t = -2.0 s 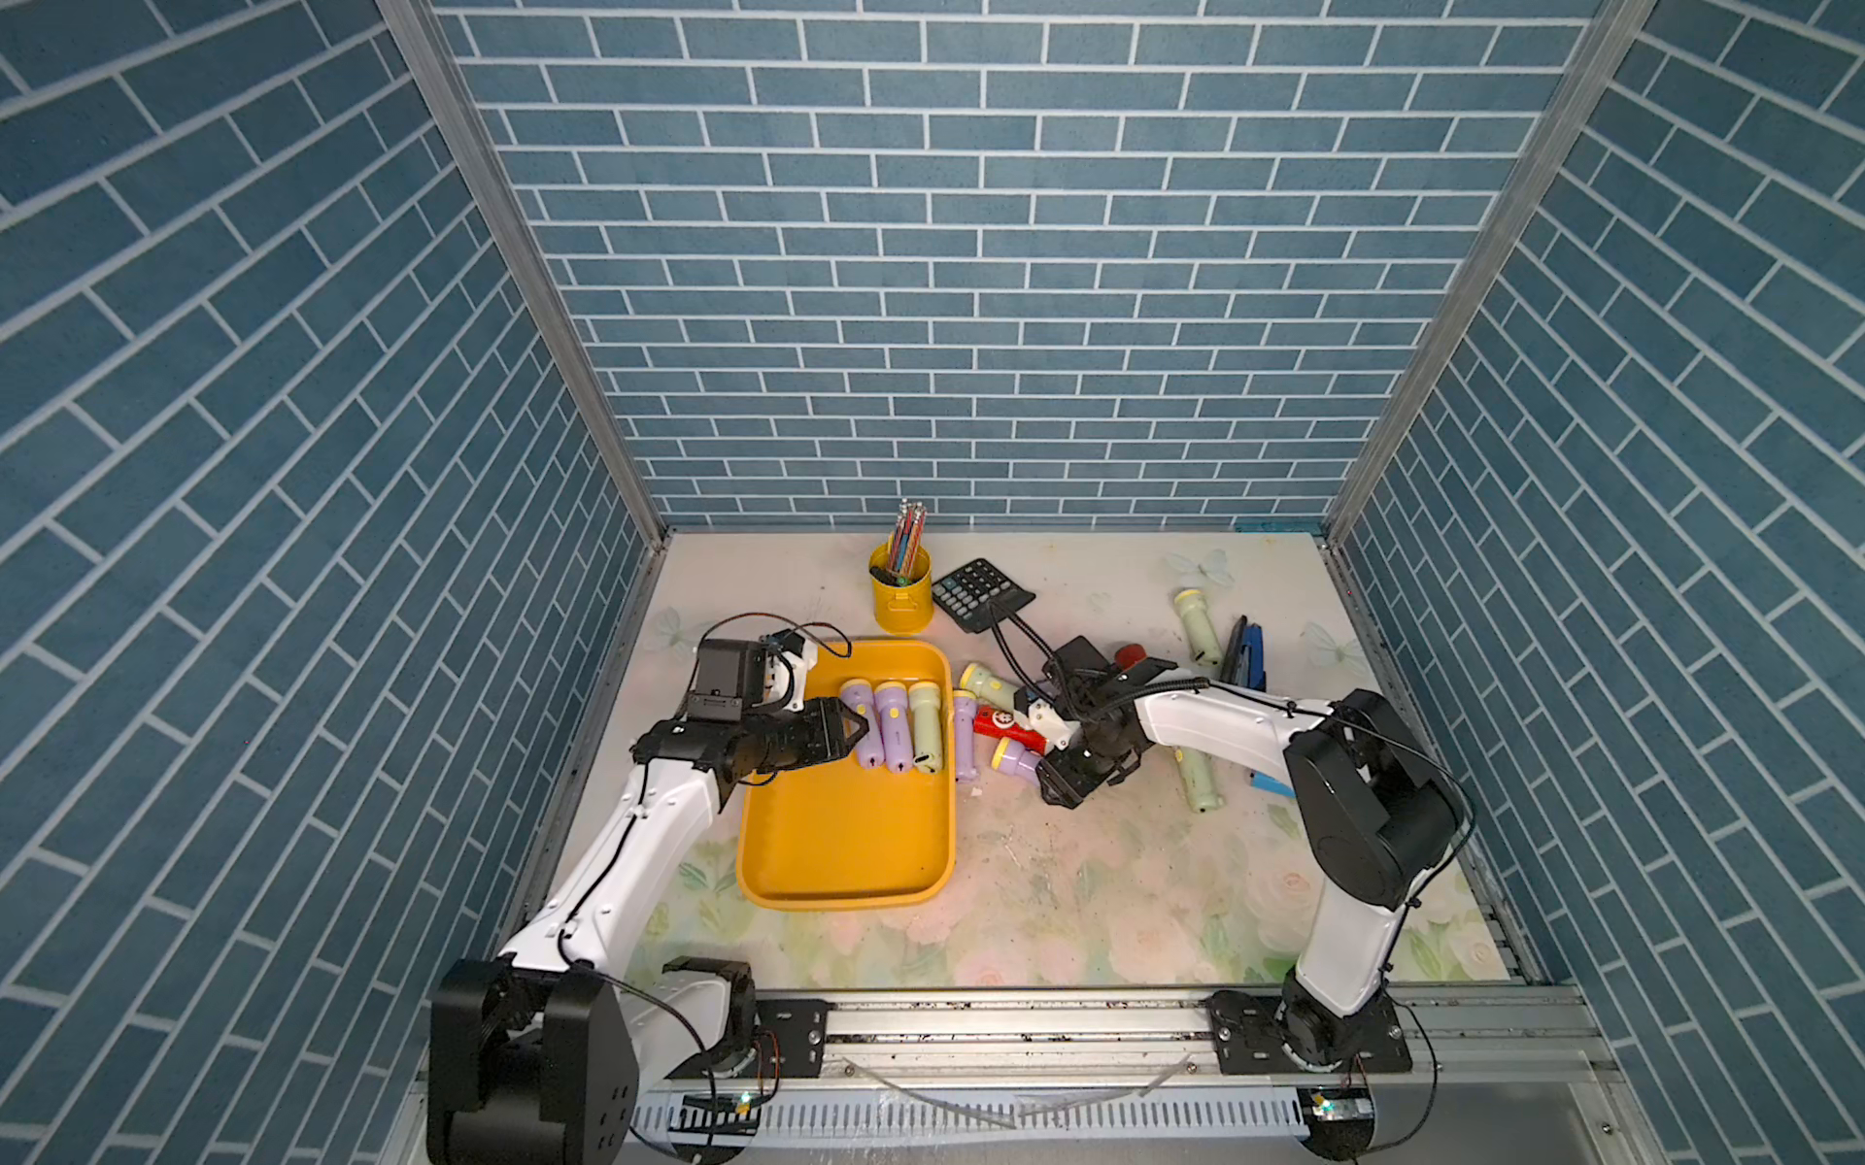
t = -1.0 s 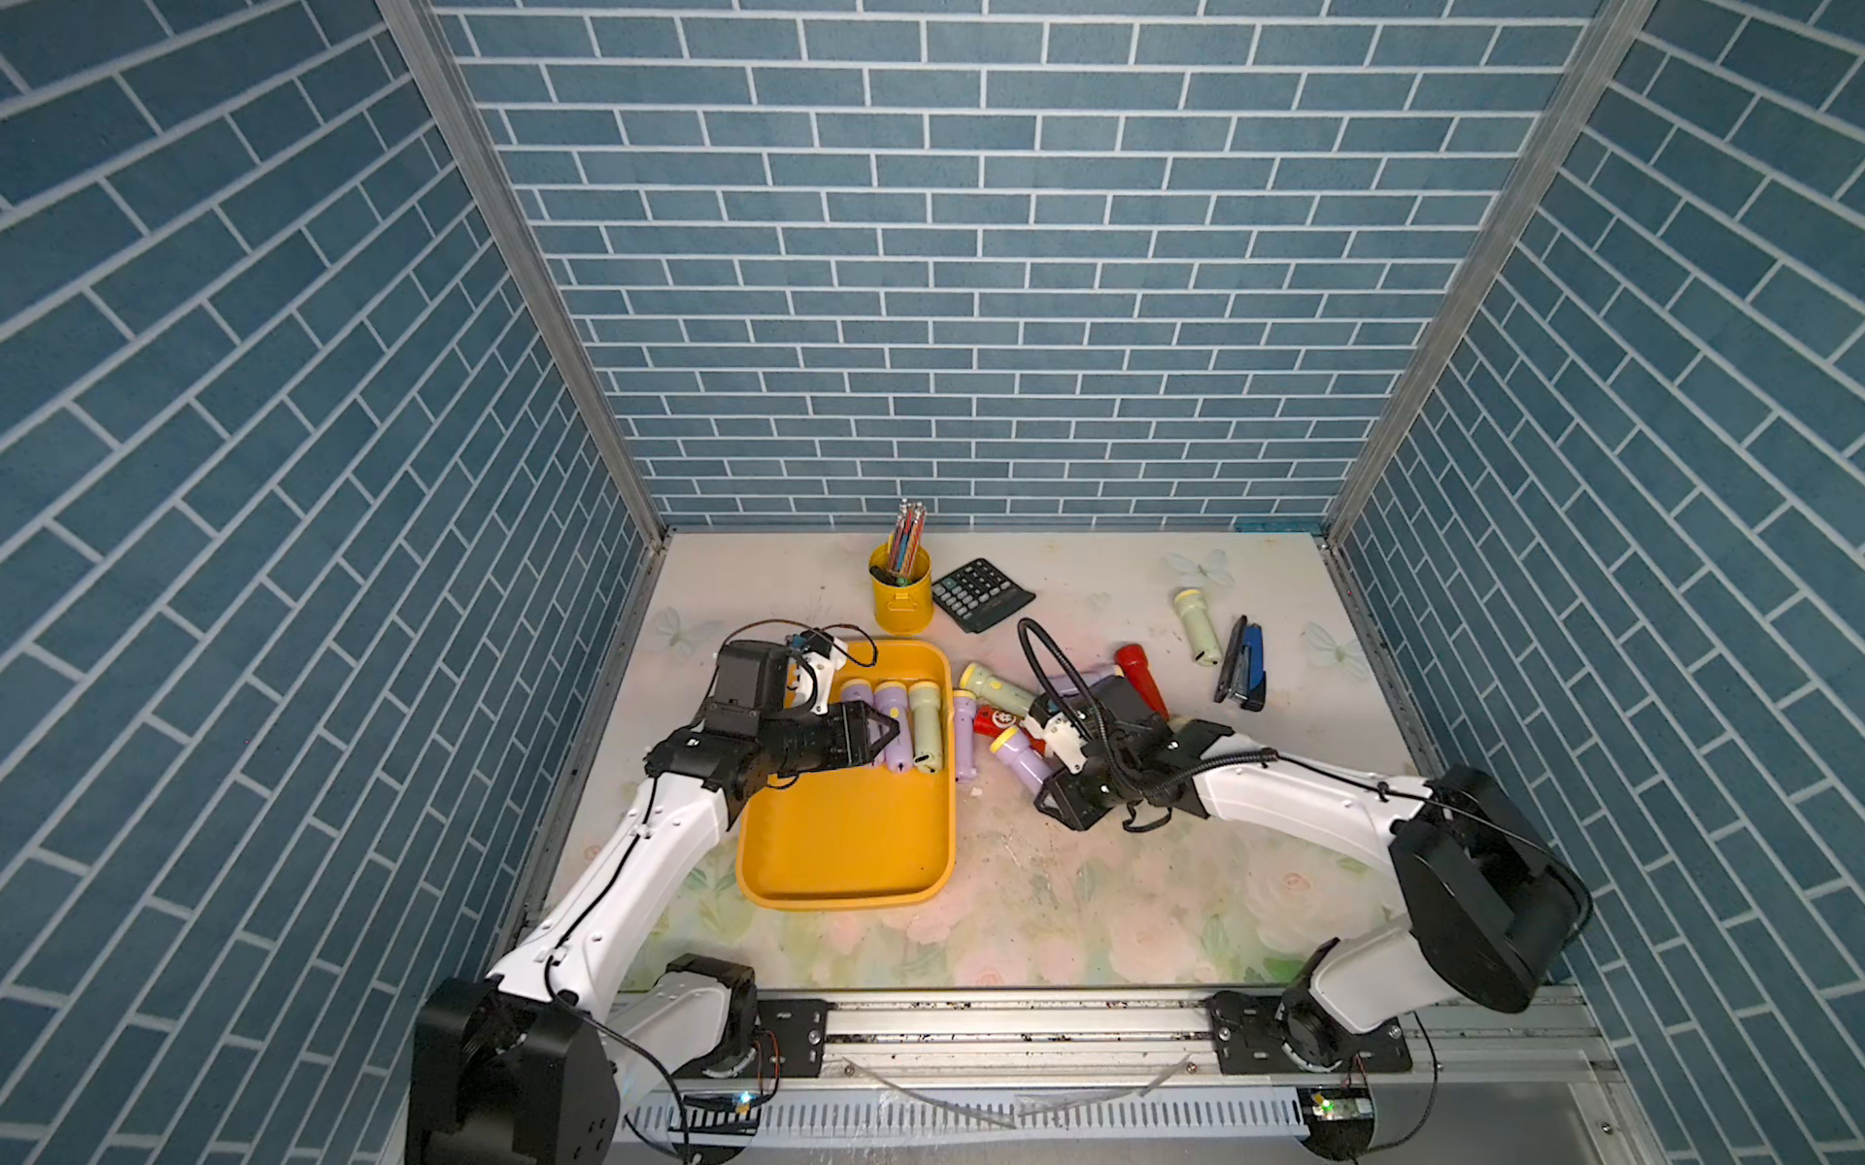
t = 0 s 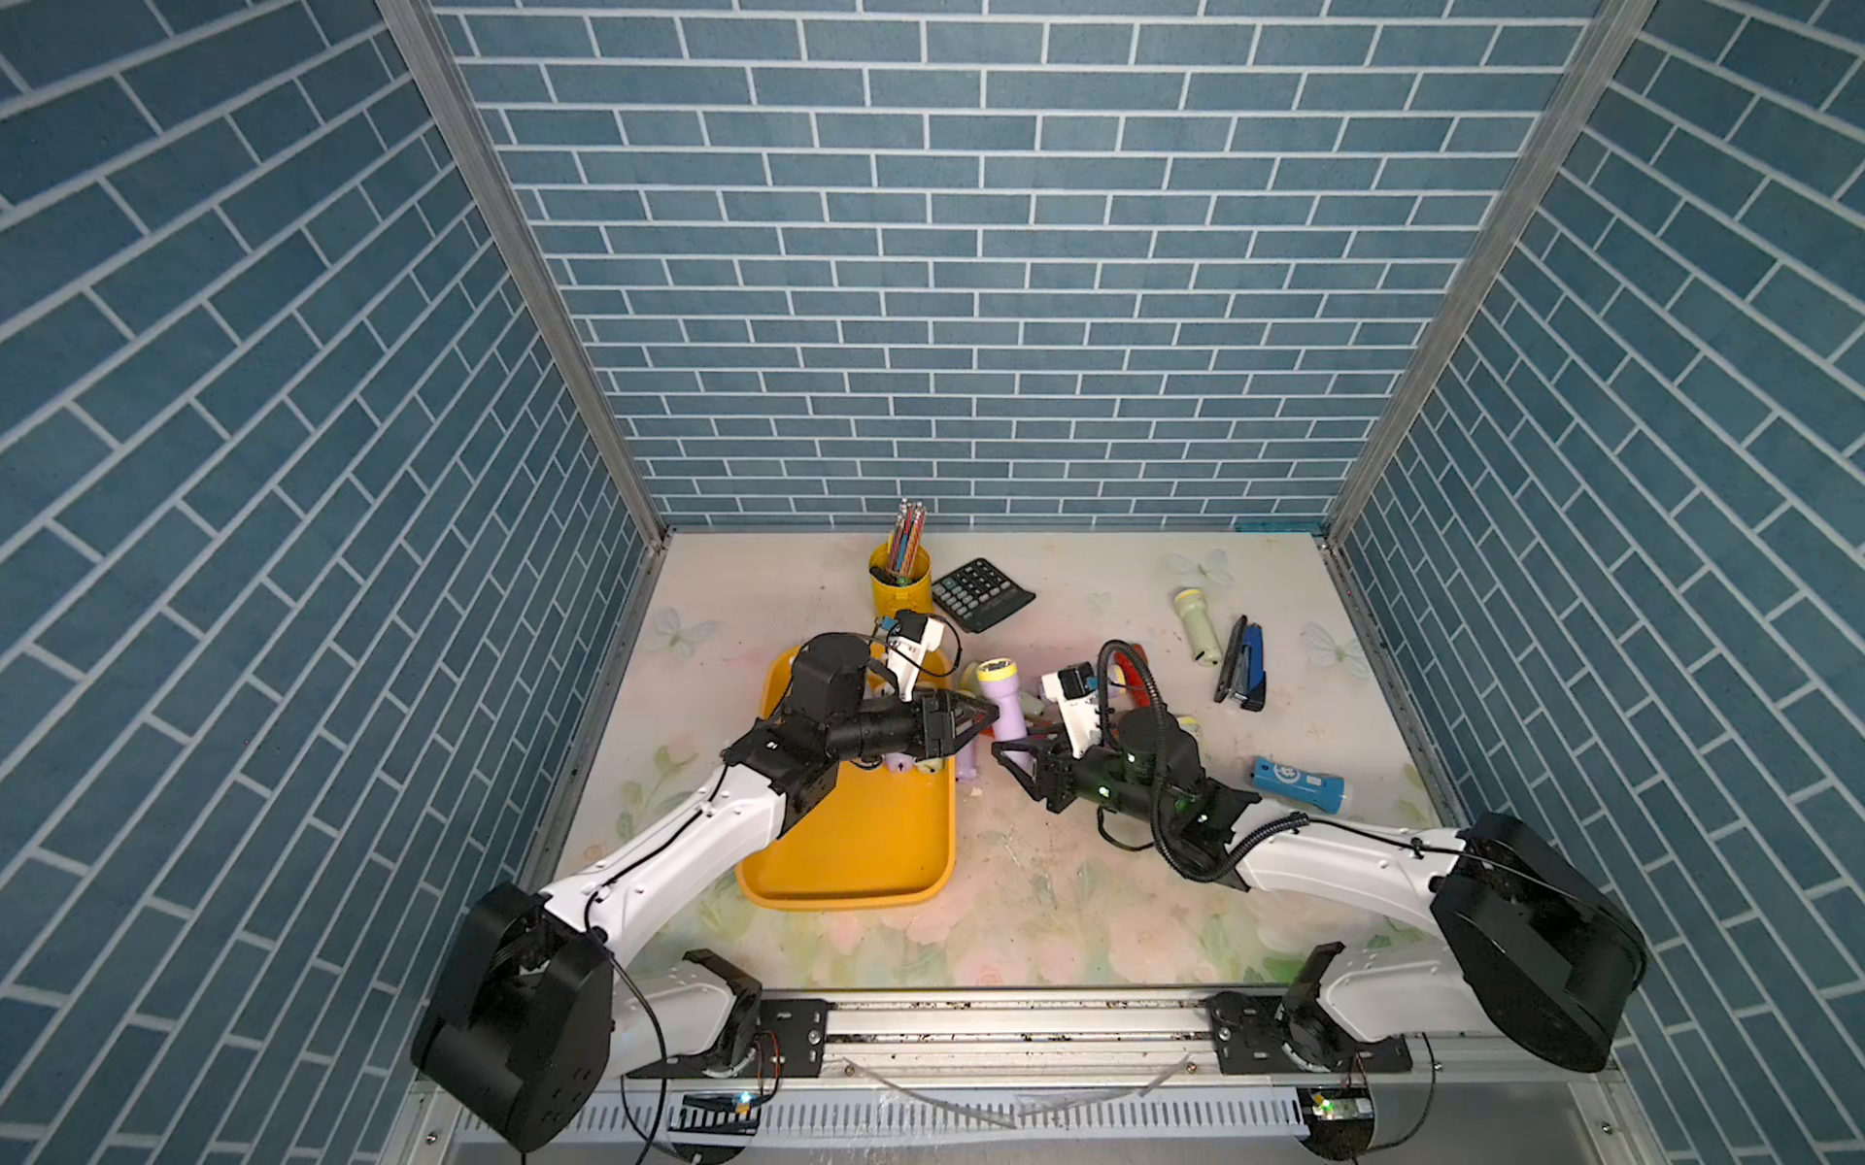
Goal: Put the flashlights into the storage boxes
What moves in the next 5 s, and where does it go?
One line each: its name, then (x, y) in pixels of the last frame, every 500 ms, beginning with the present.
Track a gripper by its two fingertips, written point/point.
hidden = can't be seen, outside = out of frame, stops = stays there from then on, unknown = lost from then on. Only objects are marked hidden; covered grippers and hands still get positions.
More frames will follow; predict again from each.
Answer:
purple flashlight: (1005, 705) (1002, 699) (1005, 702) (1002, 705) (903, 731) (825, 757) (827, 745) (829, 732) stops
robot's left gripper: (976, 709)/(997, 712) (991, 712)/(1010, 715) (997, 713)/(1016, 716) (993, 716)/(1011, 718) (897, 734)/(918, 732) (814, 752)/(837, 746) (814, 736)/(835, 730) (814, 725)/(843, 716) (803, 674)/(833, 666) (838, 710)/(867, 705) (860, 732)/(889, 728)
robot's right gripper: (993, 748)/(1012, 736) (988, 743)/(1005, 731) (985, 744)/(1003, 733) (987, 747)/(1006, 738) (991, 754)/(1018, 741) (980, 758)/(1007, 745) (982, 764)/(1010, 752) (986, 760)/(1014, 747) (993, 762)/(1022, 751) (999, 725)/(1028, 719) (1043, 693)/(1075, 694)

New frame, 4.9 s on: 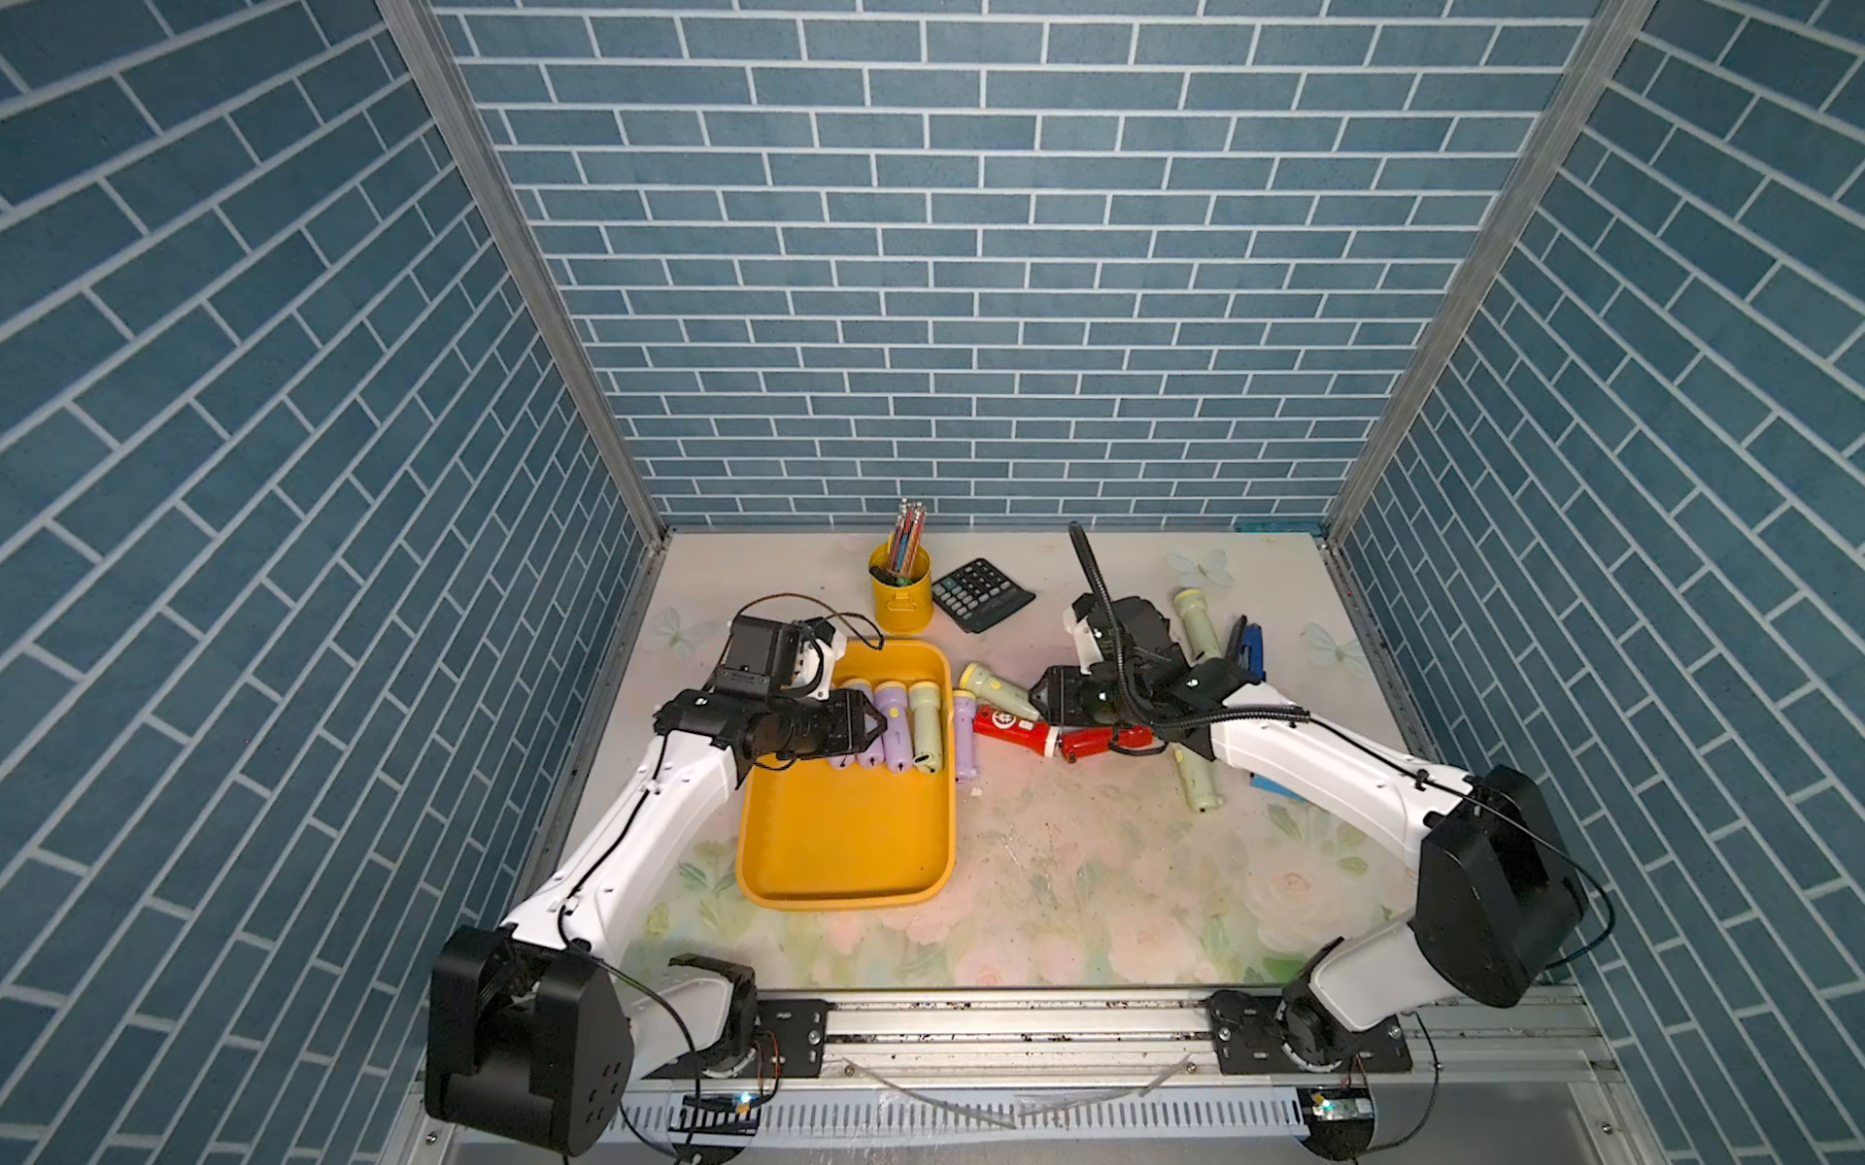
pale green flashlight: (1192, 766) (1192, 766) (1192, 766) (1192, 766) (1192, 766) (1135, 739) (1064, 706) (1037, 697) (1024, 699) (1019, 701) (1005, 702)
robot's left gripper: (857, 728)/(885, 724) (867, 730)/(896, 727) (868, 732)/(897, 728) (868, 733)/(896, 729) (868, 733)/(897, 730) (946, 718)/(971, 722) (1005, 716)/(1028, 726) (1008, 711)/(1033, 721) (1015, 694)/(1037, 703) (1024, 699)/(1044, 707) (1007, 708)/(1027, 715)
robot's right gripper: (1030, 695)/(1062, 696) (1111, 713)/(1152, 715) (1172, 765)/(1220, 762) (1177, 788)/(1219, 785) (1184, 802)/(1213, 799) (1123, 762)/(1147, 761) (1044, 743)/(1062, 737) (1009, 734)/(1024, 725) (997, 740)/(1011, 730) stops

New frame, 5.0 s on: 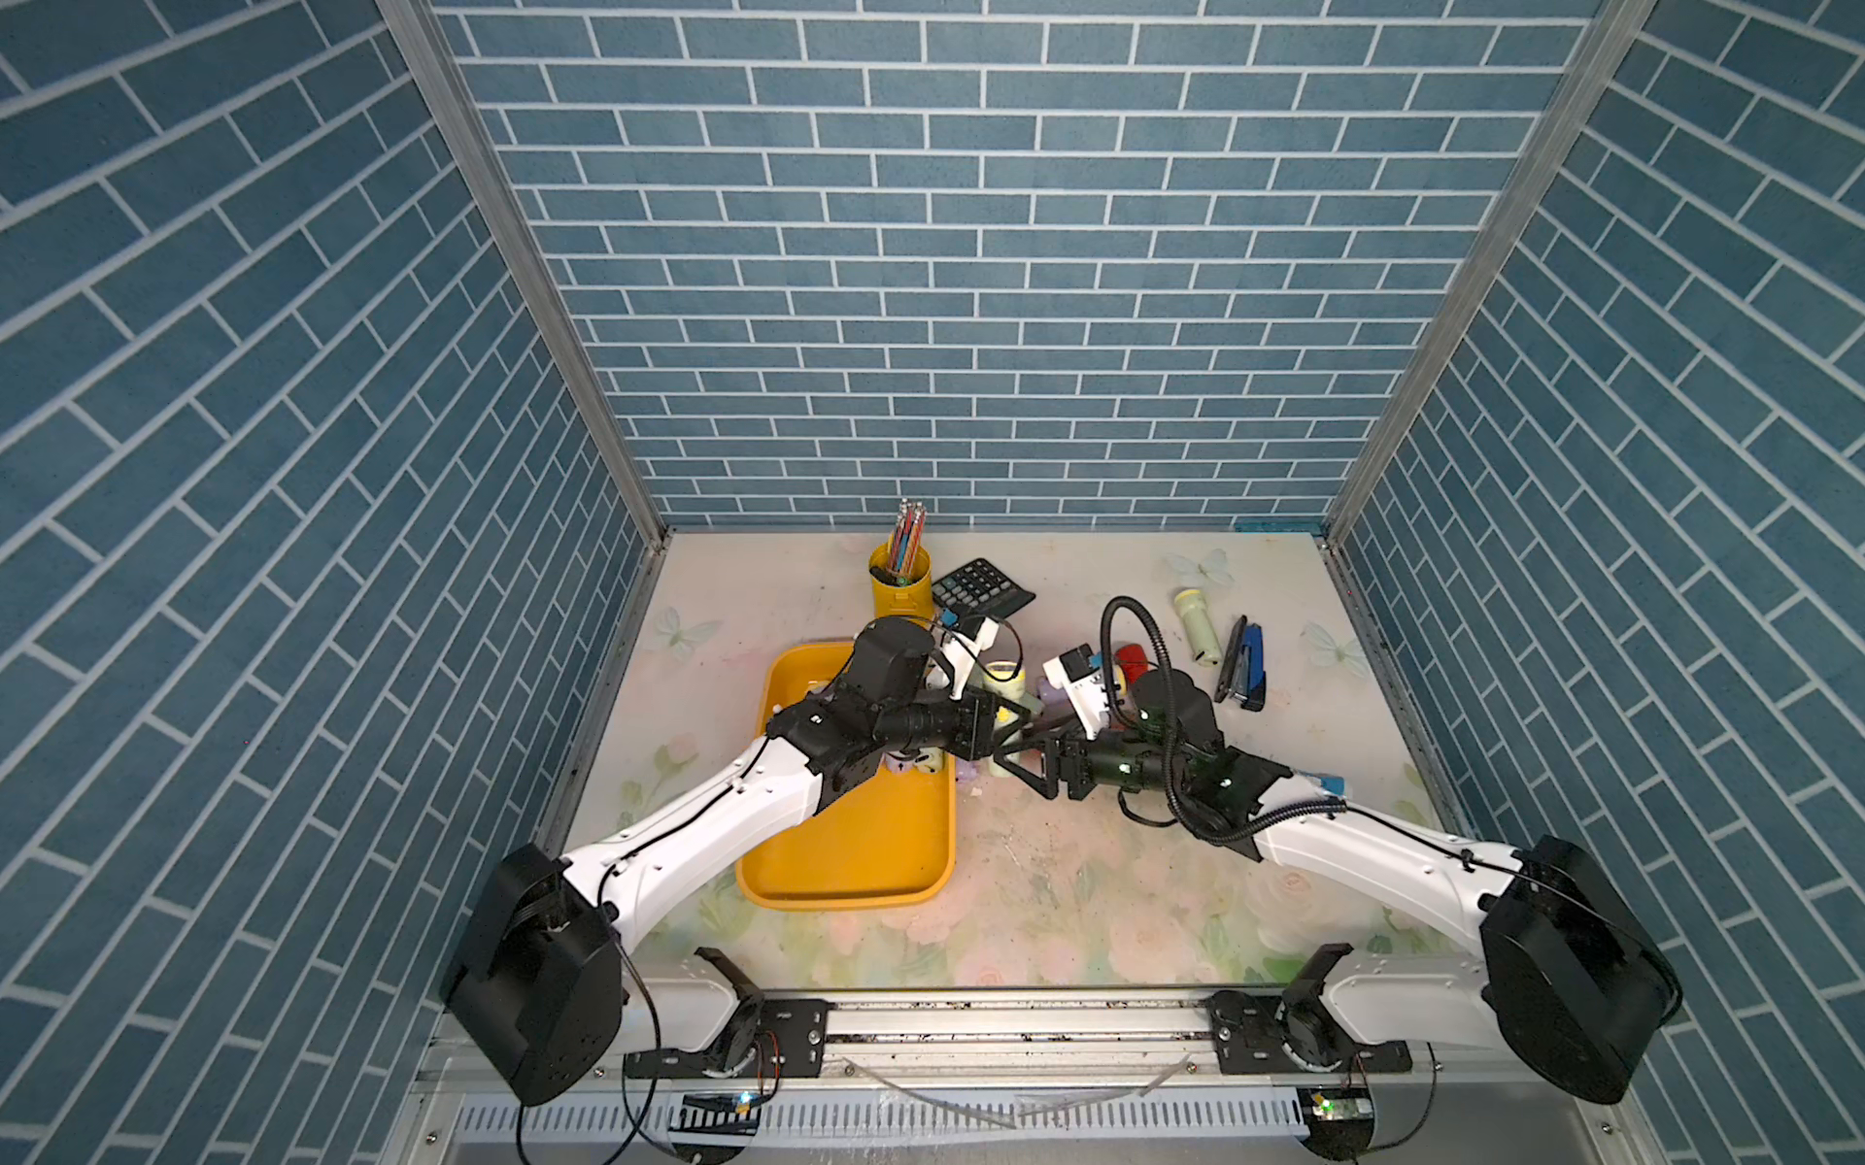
pale green flashlight: (1005, 702) (857, 728) (793, 754) (798, 725) (804, 746) (804, 746) (804, 745) (801, 739) (796, 726) (796, 728) hidden
robot's left gripper: (1007, 708)/(1027, 715) (856, 722)/(880, 720) (788, 752)/(814, 746) (789, 726)/(816, 718) (784, 717)/(815, 708) (780, 741)/(804, 734) (794, 804)/(813, 797) (803, 799)/(816, 795) (801, 777)/(816, 771) (797, 754)/(818, 747) (841, 738)/(862, 732)
robot's right gripper: (997, 752)/(1023, 735) (1003, 754)/(1032, 737) (1005, 763)/(1035, 746) (1009, 767)/(1042, 750) (1013, 765)/(1046, 747) (1016, 772)/(1049, 754) (1015, 775)/(1049, 758) (1018, 769)/(1052, 751) (1021, 765)/(1055, 747) (1025, 770)/(1061, 754) (1086, 712)/(1131, 717)

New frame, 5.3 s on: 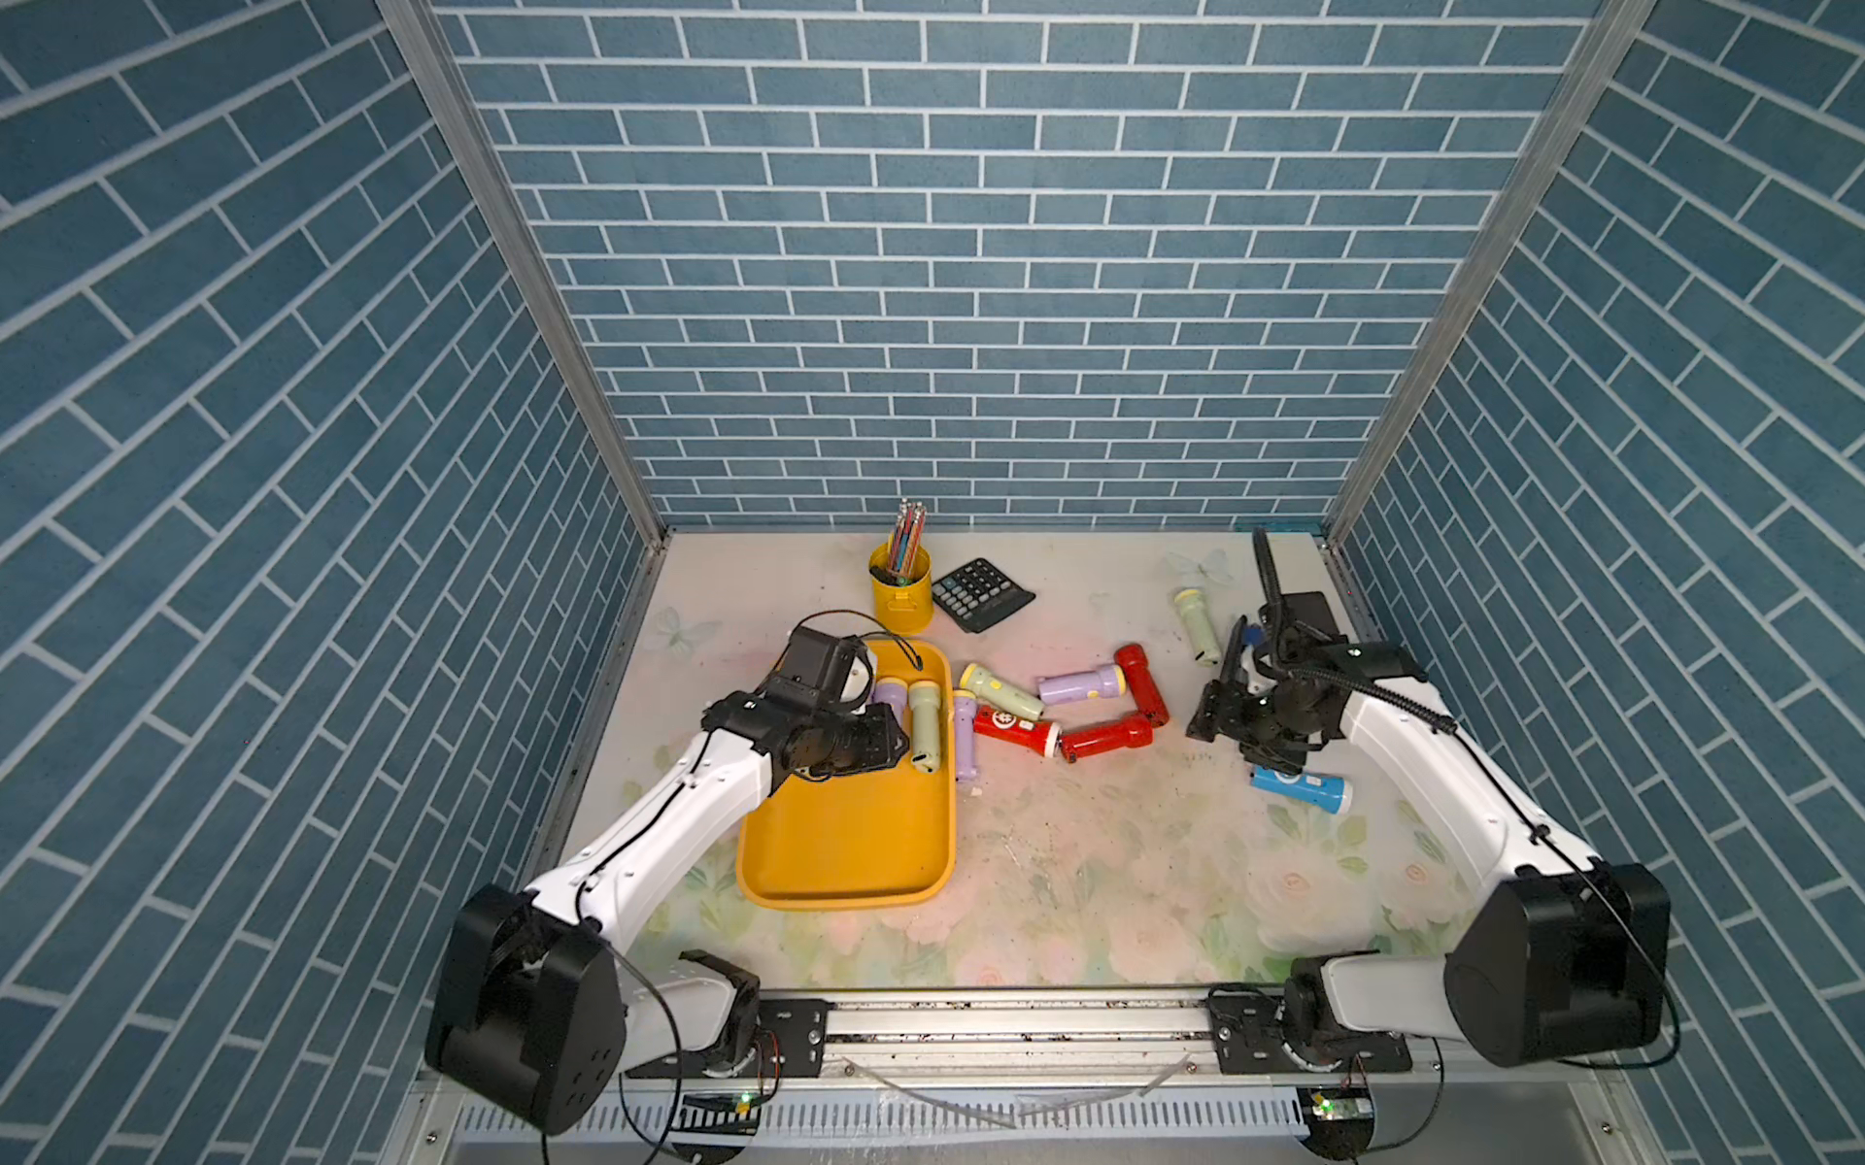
blue flashlight: (1300, 783) (1300, 783) (1300, 783) (1300, 781) (1300, 778) (1274, 743) (1198, 683) (1109, 655) (1065, 687) (1053, 709) (1048, 716)
robot's left gripper: (886, 749)/(908, 745) (932, 741)/(952, 739) (935, 740)/(954, 739) (935, 746)/(954, 745) (940, 741)/(959, 739) (944, 737)/(962, 736) (968, 716)/(988, 713) (997, 678)/(1015, 680) (1028, 676)/(1044, 687) (1053, 696)/(1066, 710) (1068, 684)/(1079, 699)
robot's right gripper: (1187, 732)/(1242, 755) (1220, 737)/(1253, 792) (1268, 747)/(1273, 803) (1285, 759)/(1283, 810) (1278, 758)/(1276, 793) (1267, 738)/(1268, 766) (1164, 663)/(1178, 684) (1077, 665)/(1091, 667) (1045, 717)/(1052, 702) (1038, 745)/(1040, 727) (1034, 749)/(1035, 729)

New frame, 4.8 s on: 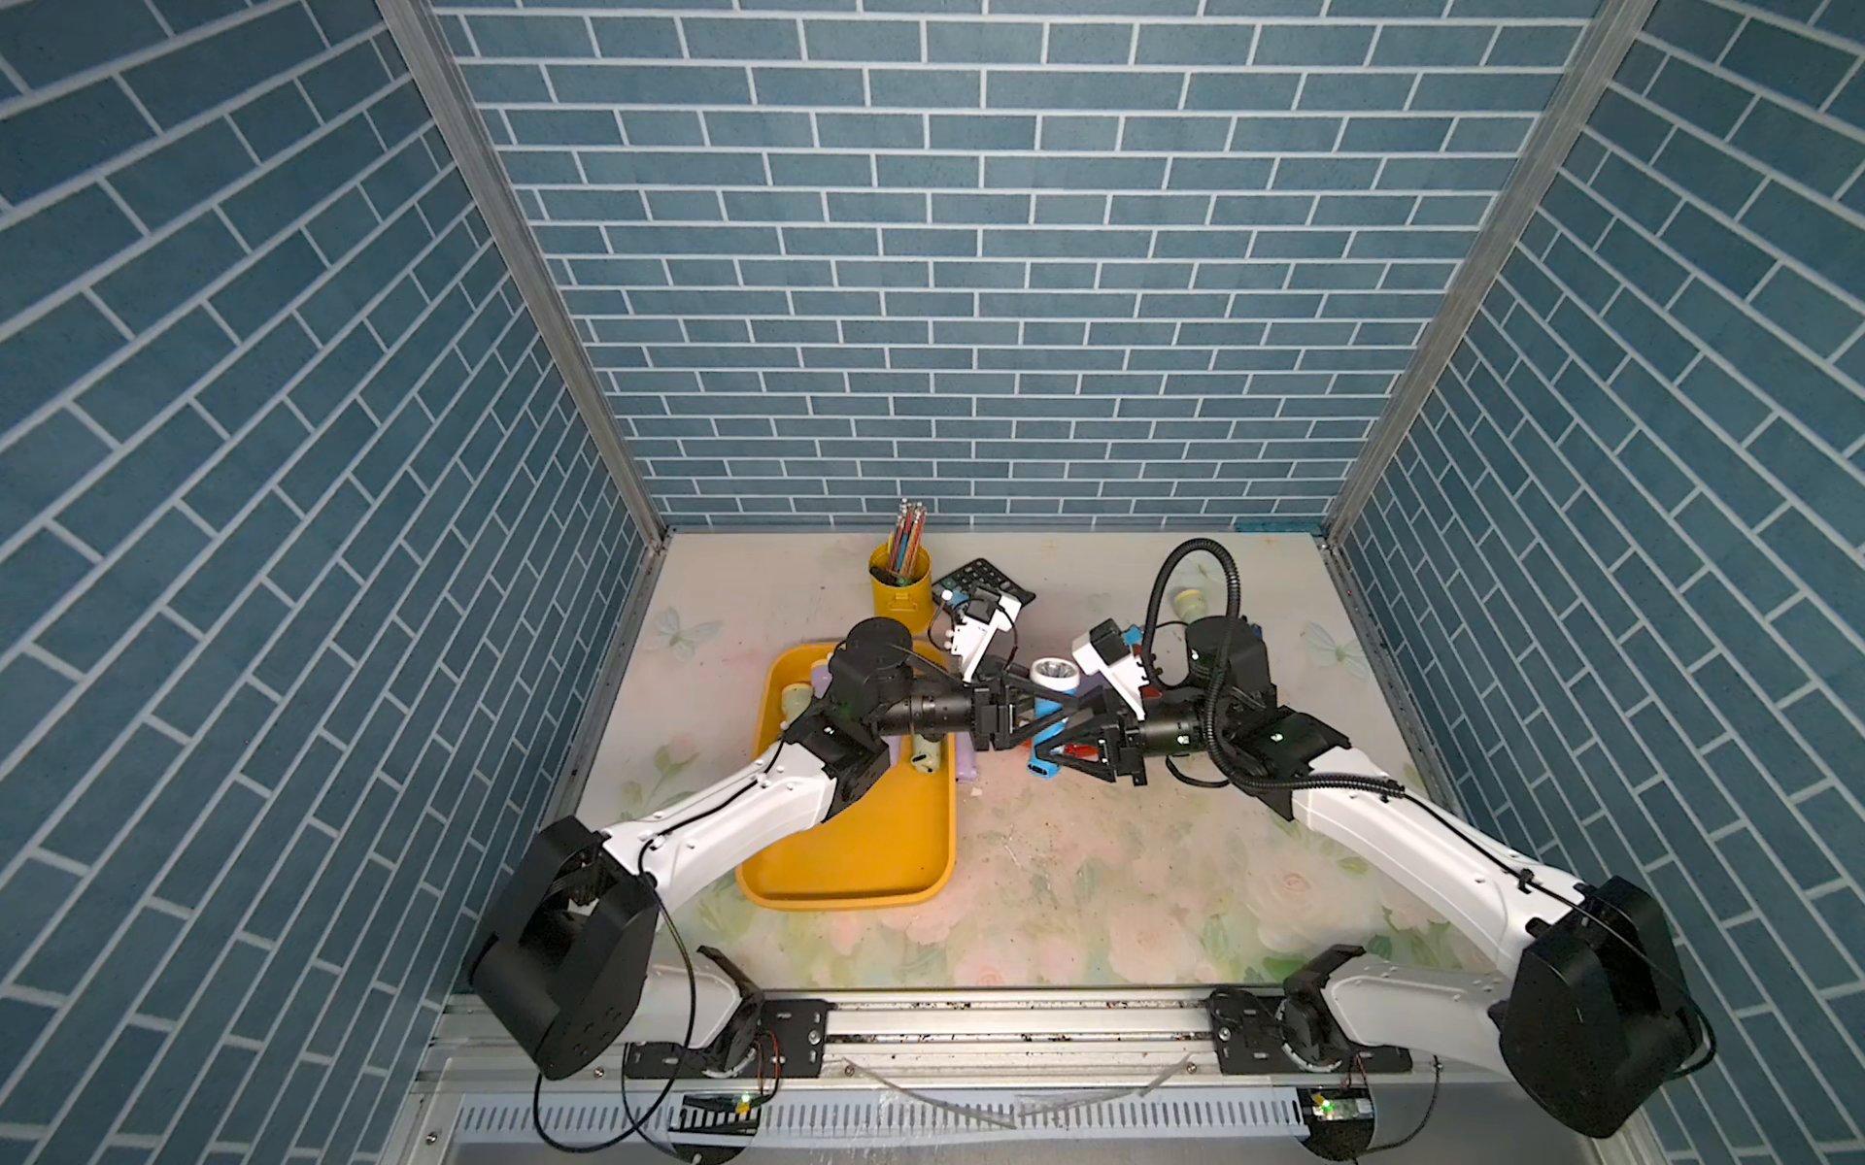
blue flashlight: (1049, 716) (1047, 714) (1034, 716) (958, 757) (910, 813) (913, 829) stops
robot's left gripper: (1065, 687)/(1076, 703) (1068, 683)/(1078, 697) (1053, 684)/(1067, 701) (979, 717)/(1006, 725) (902, 805)/(934, 798) (909, 809)/(938, 798) (907, 806)/(940, 792) (896, 794)/(930, 783) (916, 722)/(949, 725) (996, 689)/(1024, 705) (1059, 714)/(1083, 735)
robot's right gripper: (1036, 751)/(1037, 731) (1032, 747)/(1033, 728) (1033, 746)/(1041, 716) (1046, 755)/(1073, 706) (1047, 752)/(1078, 707) (1048, 752)/(1081, 710) (1047, 750)/(1080, 707) (1048, 751)/(1083, 709) (1108, 720)/(1174, 712) (1153, 705)/(1225, 717) (1185, 700)/(1246, 727)

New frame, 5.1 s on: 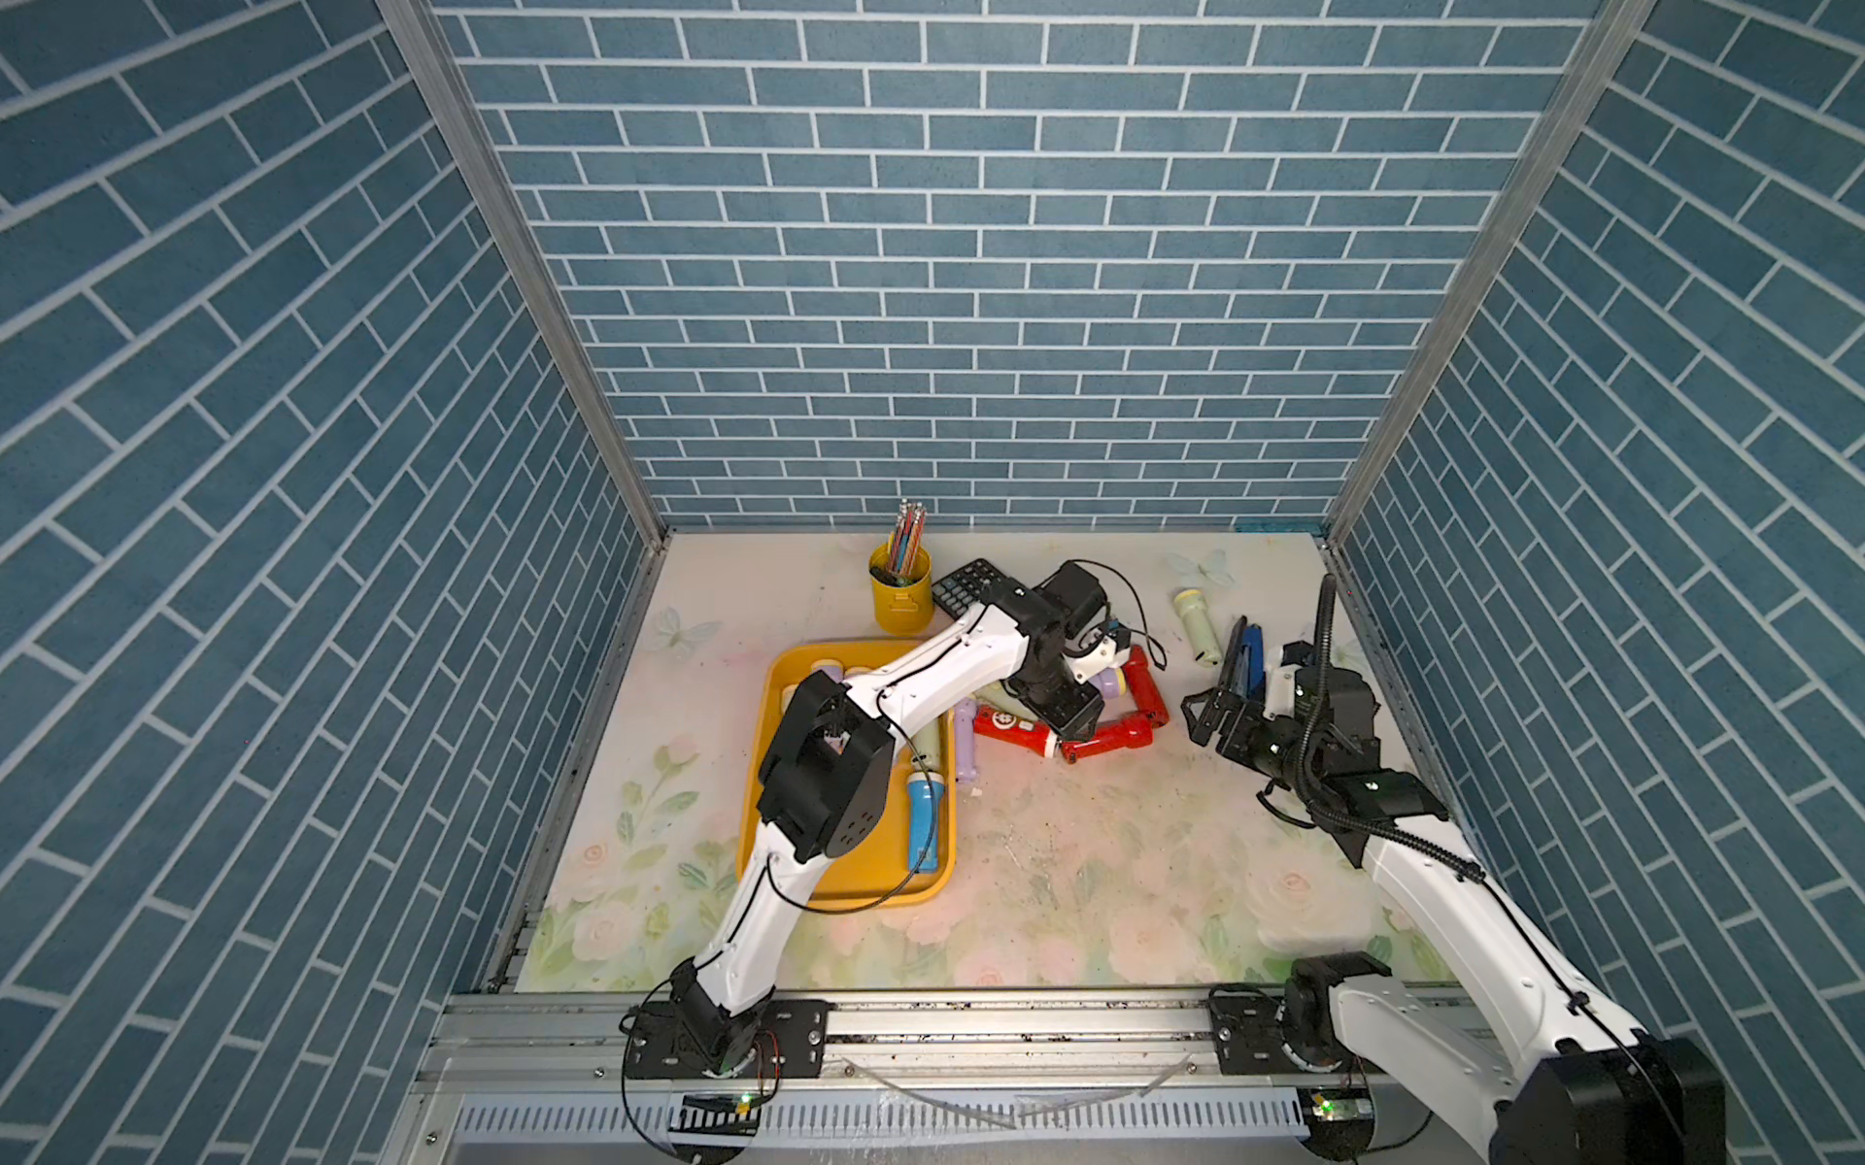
red flashlight: (1104, 740) (1104, 740) (1104, 740) (1104, 735) (1041, 745) (941, 768) (883, 802) (886, 820) stops
robot's left gripper: (1064, 717)/(1088, 738) (1086, 727)/(1109, 749) (1081, 736)/(1103, 757) (1082, 740)/(1099, 758) (1070, 720)/(1090, 738) (929, 772)/(954, 777) (870, 824)/(896, 821) (870, 842)/(899, 836) (866, 836)/(900, 829) (879, 772)/(913, 769) (901, 732)/(932, 731)
robot's right gripper: (1186, 702)/(1245, 729) (1195, 717)/(1251, 745) (1198, 734)/(1255, 763) (1196, 739)/(1251, 766) (1178, 733)/(1230, 756) (1076, 730)/(1129, 733) (1044, 720)/(1099, 717) (1043, 721)/(1100, 718) (1043, 721)/(1100, 718) (1081, 726)/(1149, 725) (1141, 720)/(1218, 718)

